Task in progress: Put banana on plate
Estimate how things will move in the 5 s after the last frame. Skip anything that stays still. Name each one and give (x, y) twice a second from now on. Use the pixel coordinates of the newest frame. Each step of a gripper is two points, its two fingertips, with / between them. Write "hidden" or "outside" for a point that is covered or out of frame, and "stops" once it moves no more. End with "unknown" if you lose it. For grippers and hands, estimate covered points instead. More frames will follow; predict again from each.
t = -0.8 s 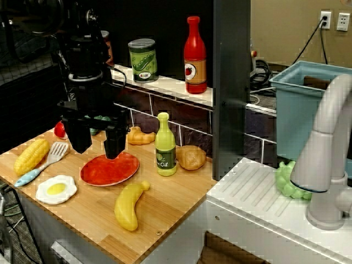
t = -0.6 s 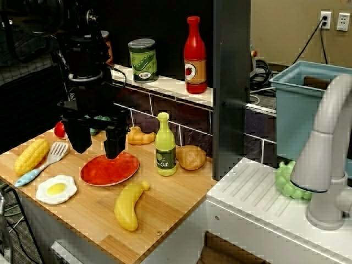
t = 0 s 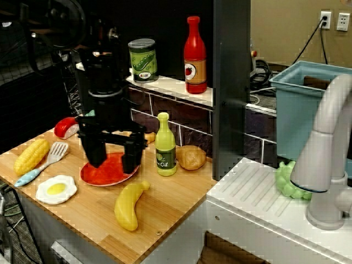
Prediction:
yellow banana: (128, 205) (128, 205) (128, 205) (128, 205) (128, 205) (128, 205) (127, 204) (122, 202) (116, 187) (109, 160) (107, 157)
black robot gripper: (98, 166)/(129, 172) (114, 176)/(147, 181) (114, 179)/(145, 185) (108, 185)/(139, 191) (109, 188)/(141, 193) (113, 193)/(145, 197) (108, 199)/(140, 203) (108, 198)/(136, 203) (104, 185)/(129, 189) (97, 158)/(122, 163) (96, 155)/(119, 160)

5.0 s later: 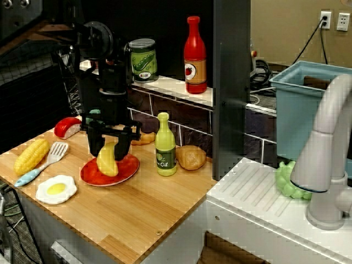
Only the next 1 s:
yellow banana: (107, 157) (107, 169) (107, 169)

